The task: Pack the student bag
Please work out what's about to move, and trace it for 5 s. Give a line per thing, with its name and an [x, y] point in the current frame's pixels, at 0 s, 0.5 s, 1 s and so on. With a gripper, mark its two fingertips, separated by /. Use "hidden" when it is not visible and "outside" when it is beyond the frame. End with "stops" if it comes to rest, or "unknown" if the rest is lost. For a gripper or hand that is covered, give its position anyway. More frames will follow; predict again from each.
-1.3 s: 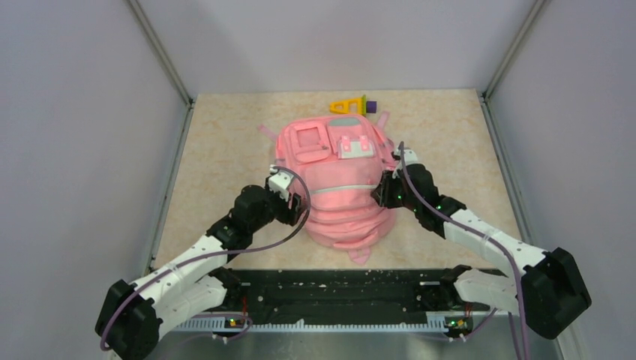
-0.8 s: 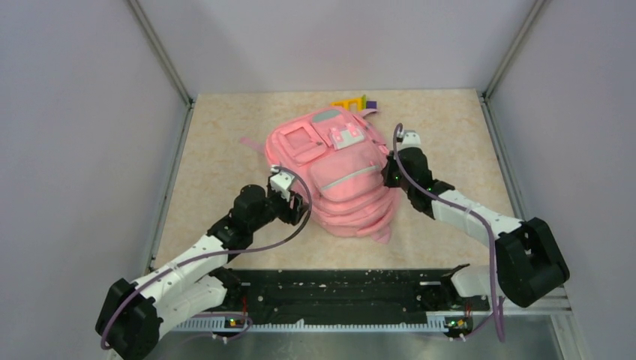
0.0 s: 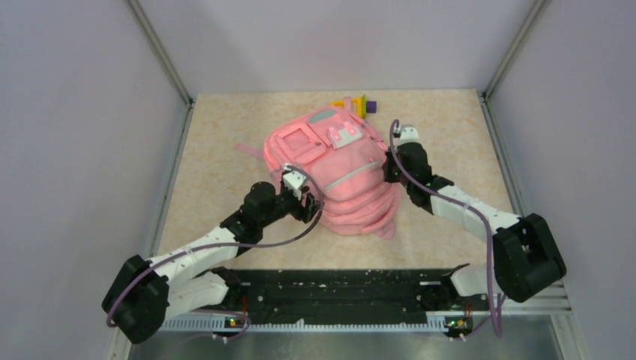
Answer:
pink backpack: [333, 170] [333, 170] [332, 171] [332, 175] [333, 181] [333, 181] [332, 181] [332, 179] [332, 174] [336, 162] [334, 151]
robot's left gripper: [310, 189]/[324, 202] [314, 189]/[328, 202] [323, 198]/[323, 198] [343, 218]/[343, 218] [361, 220]/[369, 222] [323, 209]/[339, 210] [316, 202]/[334, 201] [317, 199]/[333, 197] [306, 193]/[320, 190] [300, 170]/[315, 169] [311, 160]/[327, 167]
robot's right gripper: [384, 165]/[384, 165] [383, 166]/[384, 165] [382, 166]/[383, 166] [380, 164]/[380, 164] [380, 161]/[385, 161] [378, 179]/[395, 177] [357, 215]/[367, 209] [355, 217]/[364, 214] [369, 209]/[369, 209] [383, 180]/[383, 180] [380, 169]/[381, 169]

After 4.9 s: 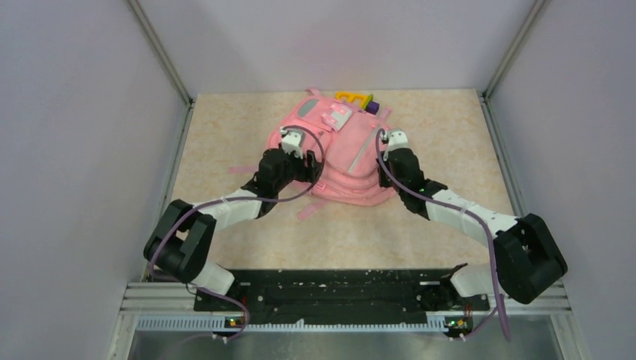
pink backpack: [334, 151] [334, 151] [334, 151] [327, 156] [316, 165] [309, 171] [309, 171] [305, 176] [297, 184] stops
robot's left gripper: [306, 159]/[322, 164] [354, 167]/[366, 184] [364, 165]/[372, 177] [354, 177]/[354, 177] [319, 192]/[322, 194] [341, 171]/[356, 185] [346, 167]/[353, 172] [341, 184]/[341, 184] [329, 195]/[329, 195] [316, 180]/[336, 197] [234, 144]/[260, 138]
robot's right gripper: [380, 169]/[380, 168] [380, 169]/[381, 169] [380, 171]/[381, 171] [378, 164]/[379, 164] [367, 161]/[368, 161] [368, 165]/[368, 164] [368, 164]/[369, 164] [362, 170]/[363, 170] [345, 173]/[345, 172] [358, 155]/[377, 145] [414, 135]/[444, 135]

